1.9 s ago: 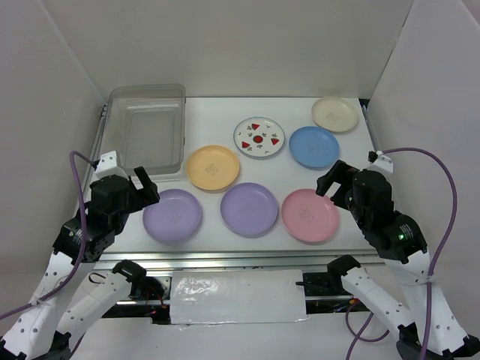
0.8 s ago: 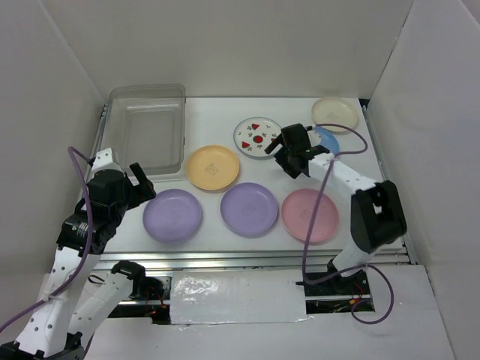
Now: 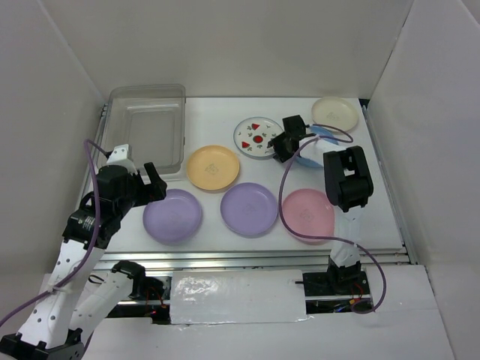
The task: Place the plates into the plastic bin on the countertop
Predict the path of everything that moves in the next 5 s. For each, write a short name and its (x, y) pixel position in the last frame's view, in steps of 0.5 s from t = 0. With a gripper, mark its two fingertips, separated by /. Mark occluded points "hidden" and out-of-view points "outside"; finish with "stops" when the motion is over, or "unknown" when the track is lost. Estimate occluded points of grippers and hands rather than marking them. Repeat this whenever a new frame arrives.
white plate with watermelon pattern: (259, 137) (256, 135) (252, 126) (237, 133) (225, 150) (216, 156) (173, 140) (152, 120) (155, 118) (155, 124) (155, 127)
robot's left gripper: (139, 188)/(166, 183) (139, 188)/(166, 183) (144, 187)/(170, 183) (170, 173)/(193, 171) (189, 159)/(201, 158) (196, 152)/(197, 152) (142, 144)/(143, 143) (132, 128)/(133, 127) (137, 121)/(139, 115) (128, 119)/(136, 98) (128, 130)/(142, 108)
robot's right gripper: (269, 147)/(275, 156) (273, 154)/(273, 154) (274, 143)/(274, 143) (260, 150)/(260, 150) (256, 157)/(256, 157) (251, 164)/(254, 166) (265, 158)/(279, 169) (260, 178)/(272, 186) (260, 183)/(271, 188) (258, 184)/(270, 189) (252, 171)/(269, 178)

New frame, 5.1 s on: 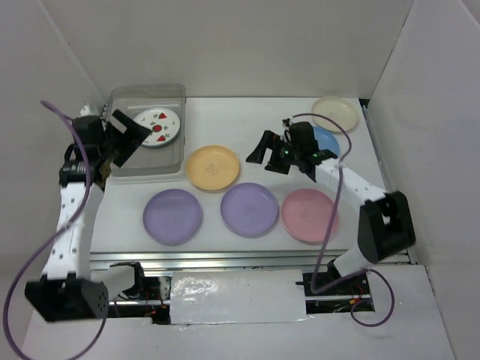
yellow plate: (213, 167) (213, 167) (217, 165) (236, 155) (223, 147) (209, 139) (149, 102) (153, 109) (155, 124) stops
robot's left gripper: (133, 149)/(149, 130) (119, 193)/(143, 179) (119, 196)/(142, 182) (148, 182)/(169, 174) (189, 155)/(203, 151) (194, 143)/(194, 142) (135, 119)/(135, 118) (135, 119)/(138, 116) (130, 134)/(144, 116) (103, 135)/(122, 116) (101, 176)/(125, 158)
robot's right gripper: (247, 160)/(265, 167) (236, 159)/(254, 166) (237, 168)/(241, 169) (263, 156)/(263, 156) (253, 154)/(253, 154) (246, 154)/(269, 161) (264, 185)/(284, 191) (262, 190)/(281, 194) (248, 196)/(267, 199) (197, 202)/(220, 202) (193, 208)/(203, 208)

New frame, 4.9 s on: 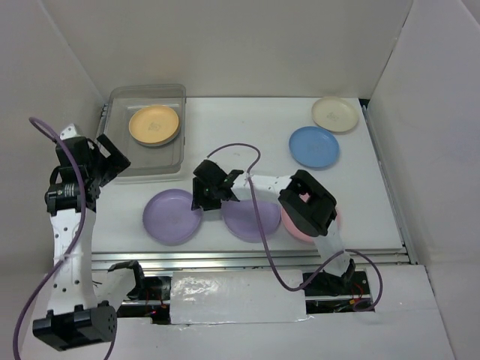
purple plate: (173, 216) (175, 199) (194, 188) (194, 180) (177, 124) (159, 102) (154, 120) stops
purple plate: (251, 214) (251, 214) (251, 214) (251, 214) (251, 214) (251, 214) (251, 214) (251, 214) (251, 214) (251, 214) (243, 201)
robot's left gripper: (102, 175)/(125, 157) (117, 182)/(143, 170) (154, 185)/(169, 181) (168, 181)/(169, 181) (149, 137)/(150, 136) (135, 120)/(136, 119) (126, 132)/(137, 121) (124, 128)/(144, 112) (188, 205)/(212, 201) (211, 211)/(233, 210) (219, 202)/(219, 202)
robot's right gripper: (193, 208)/(205, 209) (205, 205)/(205, 205) (226, 187)/(226, 187) (228, 185)/(228, 185) (245, 173)/(268, 180) (267, 188)/(287, 192) (263, 193)/(283, 195) (265, 194)/(286, 198) (290, 188)/(311, 195) (288, 193)/(308, 199) (290, 192)/(310, 198)

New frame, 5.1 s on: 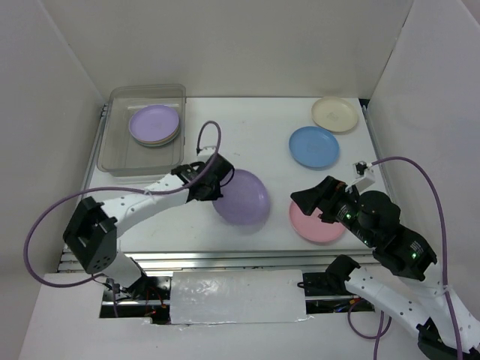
purple plate: (241, 197) (169, 93) (155, 118) (154, 122) stops
pink plate: (318, 216) (318, 216) (318, 216) (318, 216) (318, 216) (318, 216) (317, 215) (265, 169) (194, 110) (152, 119) (150, 111)
robot's left gripper: (212, 193)/(212, 193) (145, 106)/(145, 106) (137, 132)/(137, 132) (124, 136)/(139, 119) (232, 170)/(256, 167) (277, 202)/(299, 206) (285, 205)/(291, 206) (253, 193)/(253, 193) (161, 113)/(161, 113) (129, 131)/(129, 131) (127, 127)/(134, 119)
robot's right gripper: (291, 192)/(311, 197) (284, 190)/(305, 195) (272, 191)/(294, 194) (275, 185)/(298, 190) (322, 169)/(344, 185) (327, 175)/(350, 189) (328, 179)/(351, 191) (331, 176)/(355, 188) (315, 172)/(338, 184) (307, 173)/(330, 183) (300, 172)/(323, 182)

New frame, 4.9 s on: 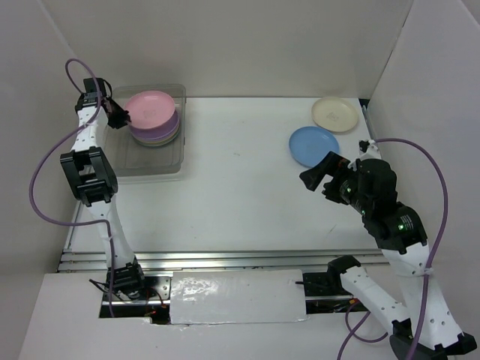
pink plate: (149, 110) (153, 119) stops
blue plate: (314, 147) (314, 147) (314, 147) (314, 143) (273, 140) (248, 145) (204, 121) (165, 108) (153, 119) stops
robot's left gripper: (127, 124)/(130, 120) (124, 118)/(143, 101) (149, 151)/(175, 143) (153, 166)/(178, 159) (187, 159)/(209, 154) (213, 157)/(232, 150) (205, 137)/(205, 137) (129, 115)/(130, 114) (131, 132)/(145, 114) (129, 146)/(149, 129) (169, 160)/(195, 156)
robot's right gripper: (300, 172)/(323, 182) (303, 158)/(325, 172) (332, 138)/(344, 158) (335, 152)/(338, 157) (301, 150)/(301, 150) (274, 150)/(274, 150) (262, 146)/(285, 156) (275, 153)/(296, 164) (274, 153)/(295, 163) (330, 132)/(342, 152) (344, 114)/(349, 135)

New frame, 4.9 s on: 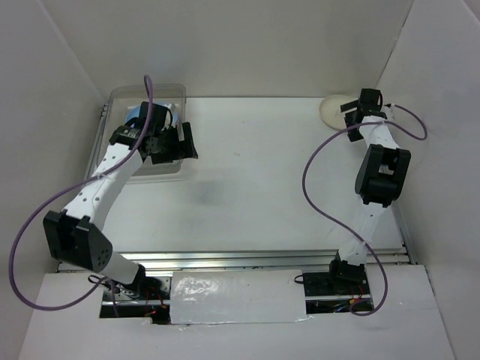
cream plate: (343, 112) (343, 112) (342, 111) (326, 111) (265, 118) (214, 147) (208, 153) (192, 138) (160, 119) (151, 115) (151, 116)
robot's left gripper: (171, 160)/(196, 155) (164, 170)/(189, 165) (163, 166)/(188, 161) (156, 164)/(180, 158) (160, 156)/(182, 153) (171, 156)/(187, 155) (179, 156)/(181, 156) (165, 144)/(165, 144) (133, 123)/(133, 123) (117, 127)/(134, 110) (113, 135)/(136, 119)
robot's right gripper: (344, 112)/(350, 134) (342, 116)/(345, 136) (342, 124)/(343, 135) (338, 132)/(338, 132) (279, 134)/(279, 134) (242, 159)/(242, 159) (238, 166)/(238, 166) (239, 162)/(259, 172) (262, 182)/(280, 191) (249, 190)/(268, 195) (267, 173)/(293, 178)

